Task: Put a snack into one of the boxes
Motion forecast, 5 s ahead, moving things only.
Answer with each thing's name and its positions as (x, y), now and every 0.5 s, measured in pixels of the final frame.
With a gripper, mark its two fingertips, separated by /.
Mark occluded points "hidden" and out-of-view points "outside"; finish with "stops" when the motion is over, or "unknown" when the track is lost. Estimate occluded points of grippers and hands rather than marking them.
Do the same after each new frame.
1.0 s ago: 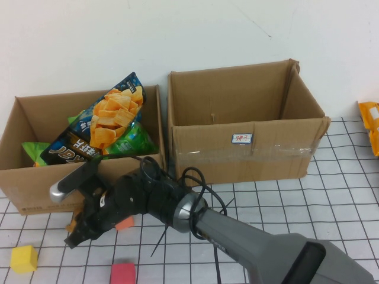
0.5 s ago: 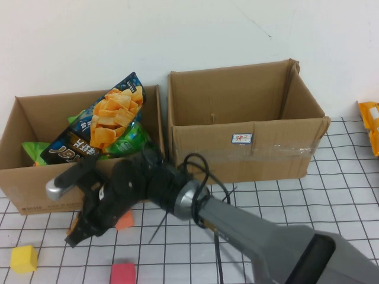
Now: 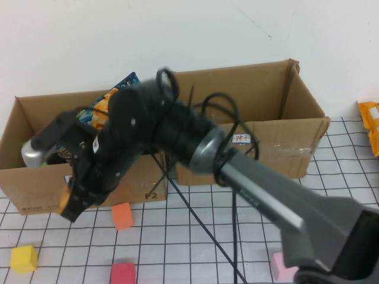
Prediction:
small orange snack packet: (66, 200) (105, 111) hidden hidden hidden hidden hidden hidden hidden hidden hidden
robot's right gripper: (76, 205)/(76, 204) (116, 115)/(117, 115) (217, 78)/(217, 77) (218, 76)/(231, 68) outside outside outside outside outside outside outside

